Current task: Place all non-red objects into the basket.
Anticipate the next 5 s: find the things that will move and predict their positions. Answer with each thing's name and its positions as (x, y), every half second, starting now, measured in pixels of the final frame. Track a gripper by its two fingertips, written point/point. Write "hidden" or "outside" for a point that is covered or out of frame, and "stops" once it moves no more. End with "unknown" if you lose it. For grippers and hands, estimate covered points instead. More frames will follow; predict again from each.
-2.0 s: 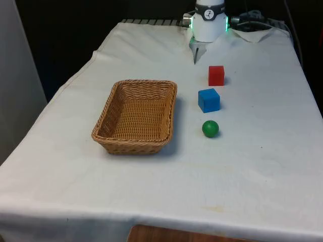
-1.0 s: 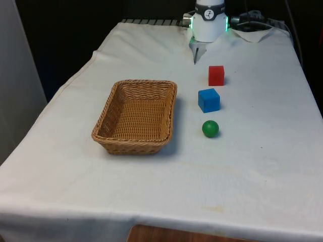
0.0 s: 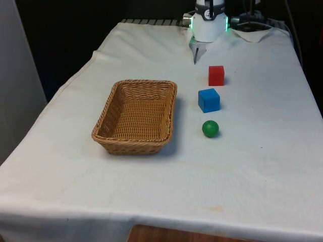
blue cube: (209, 100) (209, 100) (209, 100) (209, 100) (209, 100) (209, 100) (209, 100) (209, 100) (209, 100) (211, 100) (215, 96)
black two-finger gripper: (211, 17)/(251, 13) (211, 34)/(250, 31) (211, 50)/(248, 45) (209, 61)/(244, 55) (205, 74)/(238, 68) (202, 81)/(234, 76) (201, 88)/(232, 83) (199, 96)/(230, 91) (198, 104)/(228, 99) (201, 107)/(226, 102) (205, 104)/(223, 101)

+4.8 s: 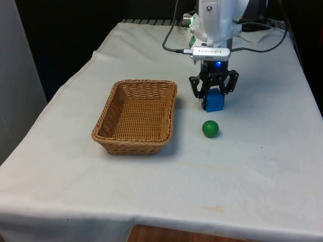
blue cube: (214, 100) (216, 90) (217, 79) (219, 68) (213, 65) (194, 70) (174, 74) (160, 77) (154, 85) (151, 91) (149, 96)
black two-finger gripper: (204, 108)/(223, 105) (205, 98)/(224, 95) (207, 87)/(226, 84) (207, 76)/(228, 73) (201, 73)/(222, 70) (183, 79)/(204, 76) (164, 83)/(185, 80) (150, 85)/(170, 83) (144, 92)/(164, 91) (140, 95)/(163, 96) (134, 96)/(163, 96)

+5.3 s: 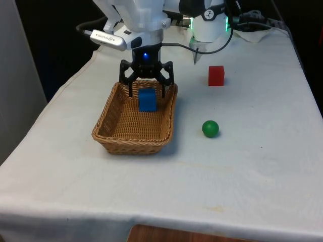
black two-finger gripper: (131, 96)/(164, 97) (132, 85)/(166, 85) (140, 79)/(175, 78) (157, 82)/(193, 81) (173, 89)/(210, 86) (186, 98)/(224, 94) (193, 105)/(231, 102) (196, 113)/(233, 110) (197, 122)/(234, 120) (197, 128)/(234, 126) (199, 131)/(231, 129)

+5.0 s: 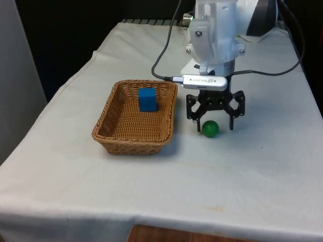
green ball: (210, 129) (214, 126) (217, 115) (216, 102) (203, 97) (184, 97) (168, 99) (157, 103) (153, 109) (149, 115) (150, 119)
black two-finger gripper: (199, 131)/(232, 129) (204, 130)/(228, 128) (207, 120)/(227, 119) (206, 107)/(227, 106) (193, 102)/(215, 100) (174, 103)/(195, 101) (158, 104)/(178, 103) (148, 107)/(167, 106) (144, 112)/(163, 111) (140, 117)/(159, 117) (134, 119)/(160, 119)

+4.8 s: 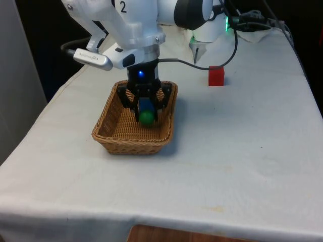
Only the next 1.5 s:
green ball: (146, 118) (155, 120) stops
black two-finger gripper: (137, 120)/(156, 120) (129, 117)/(165, 117) (132, 104)/(169, 103) (144, 88)/(182, 85)

